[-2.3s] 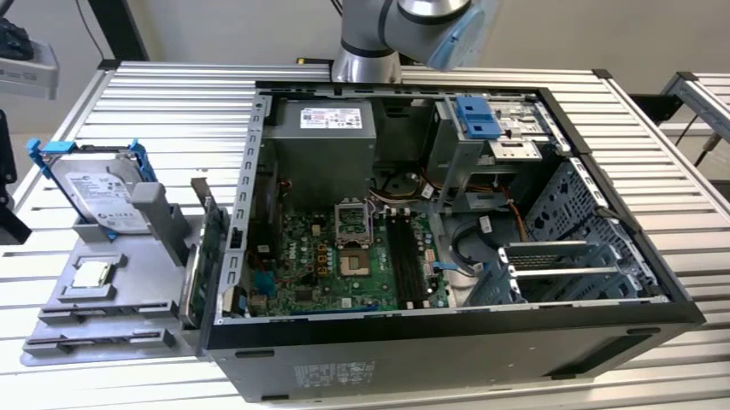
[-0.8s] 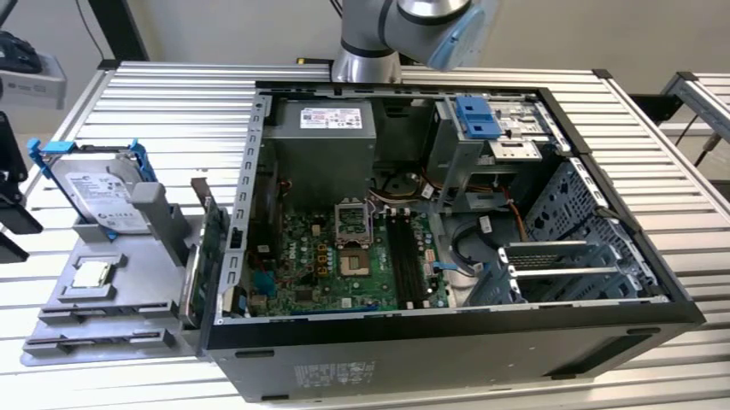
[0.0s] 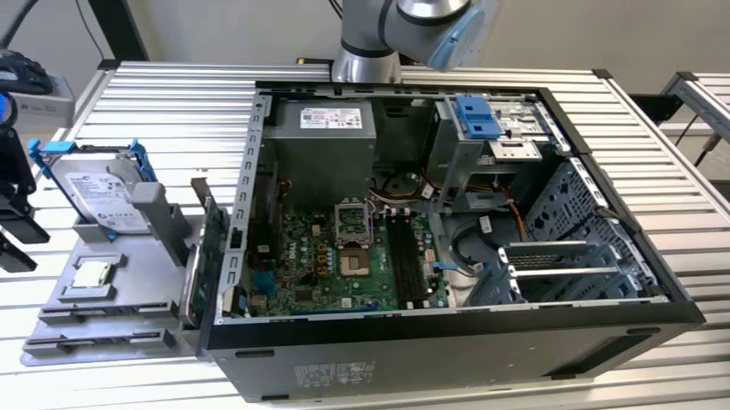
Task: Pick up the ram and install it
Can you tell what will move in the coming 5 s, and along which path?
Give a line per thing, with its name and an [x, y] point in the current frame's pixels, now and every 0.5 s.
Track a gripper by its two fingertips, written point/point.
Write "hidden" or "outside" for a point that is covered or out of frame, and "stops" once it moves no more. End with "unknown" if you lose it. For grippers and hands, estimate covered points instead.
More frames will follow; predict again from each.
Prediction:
gripper: [34, 215]/outside [40, 221]/outside [45, 227]/[7, 312] [49, 234]/[12, 319] [50, 240]/[14, 325] [52, 245]/[17, 330] [54, 251]/[20, 336] [54, 257]/[21, 342] [55, 262]/[23, 348] [56, 267]/[24, 354] [57, 272]/[26, 359]

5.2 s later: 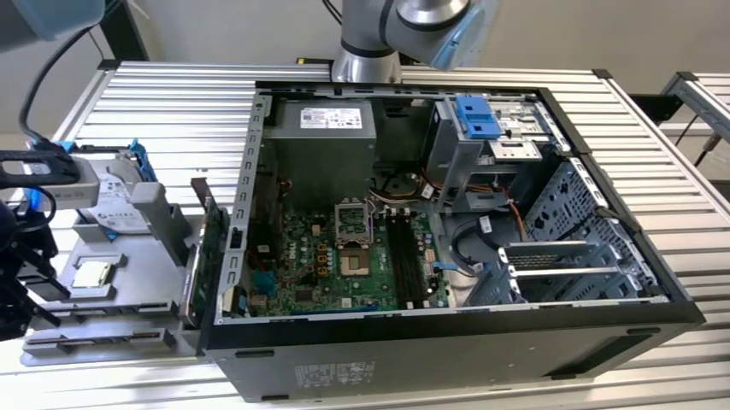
gripper: [58, 274]/[28, 361] [60, 280]/[32, 366] [63, 286]/[36, 372] [67, 291]/[40, 376] [71, 294]/[46, 378] [72, 295]/[47, 379] [73, 295]/[49, 378] [74, 295]/[50, 378] [75, 296]/[51, 378] [77, 297]/[53, 379] [80, 299]/[57, 381]

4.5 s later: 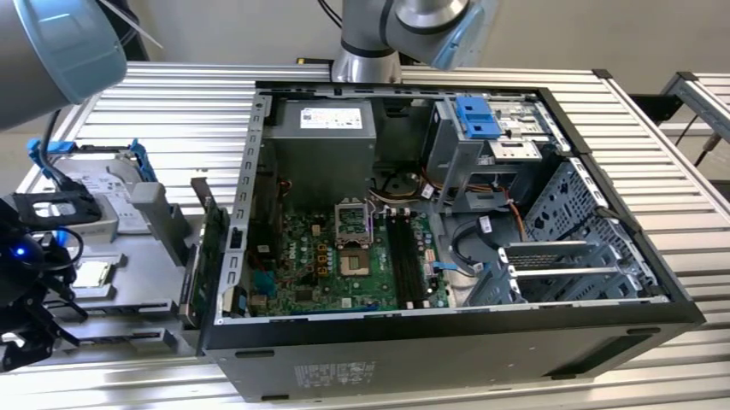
gripper: [77, 297]/[53, 379] [80, 299]/[57, 381] [85, 302]/[63, 382] [86, 304]/[64, 383] [88, 307]/[68, 385] [89, 307]/[68, 386] [89, 307]/[68, 386] [86, 348]/[86, 348] stops

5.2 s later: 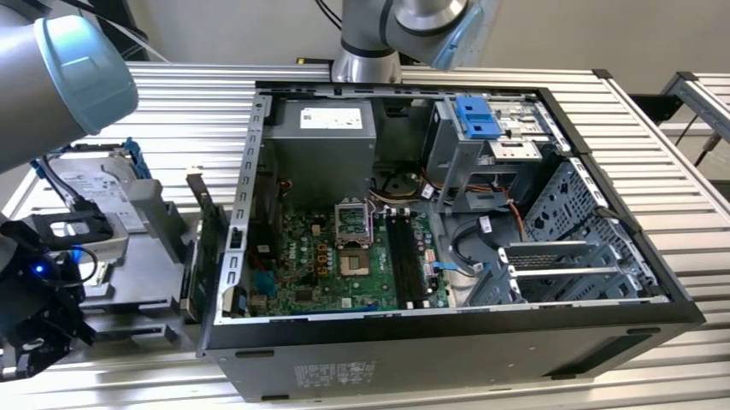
black RAM stick: [98, 336] [93, 333] [90, 331] [89, 330] [88, 329] [87, 328] [84, 325] [80, 322] [76, 318] [72, 315] [69, 312]
gripper: [84, 347]/[84, 347] [79, 344]/[79, 344] [74, 341]/[74, 341] [74, 341]/[74, 341] [74, 341]/[74, 341] [73, 340]/[73, 340] [69, 338]/[69, 338] [64, 335]/[64, 335] [59, 332]/[59, 332] [53, 328]/[53, 328] [49, 326]/[49, 326]

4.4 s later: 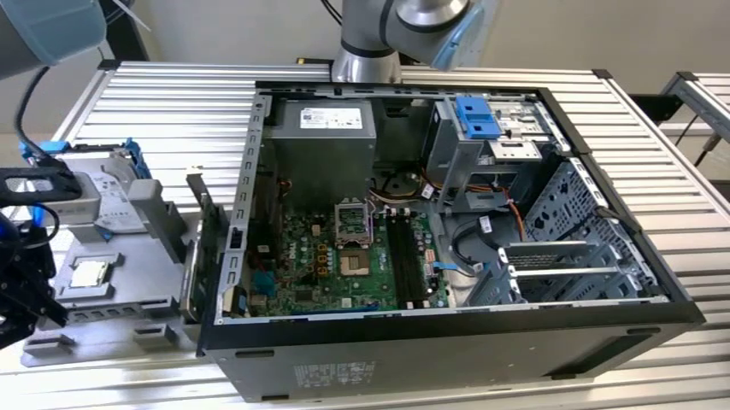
black RAM stick: [73, 315] [69, 313] [66, 310] [61, 306] [57, 302] [51, 296] [44, 288] [36, 280] [22, 267] [11, 253] [3, 239]
gripper: [54, 329]/[54, 329] [50, 327]/[50, 327] [45, 323]/[45, 323] [40, 320]/[40, 320] [32, 316]/[32, 316] [23, 310]/[23, 310] [11, 303]/[11, 303] outside outside outside outside

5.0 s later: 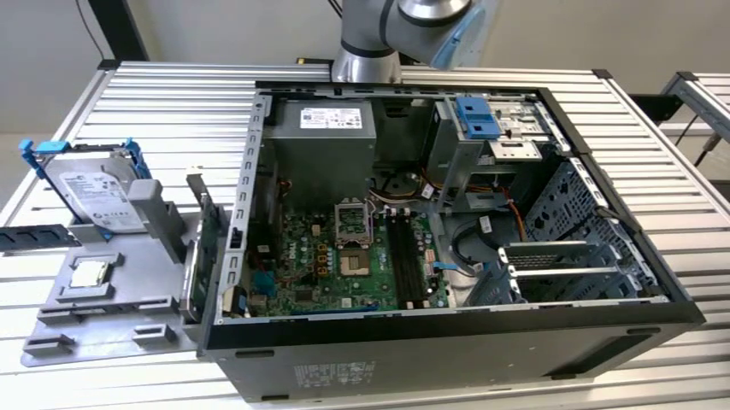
black RAM stick: [3, 239] [2, 237] [1, 235] [11, 235] [42, 234] [72, 233] [100, 231] [127, 231] [156, 230] [181, 229] [210, 228]
gripper: outside outside outside outside outside [28, 249]/[28, 249] [63, 247]/[63, 247] [97, 245]/[97, 245] [130, 243]/[130, 243] [160, 242]/[160, 242] [188, 240]/[188, 240]

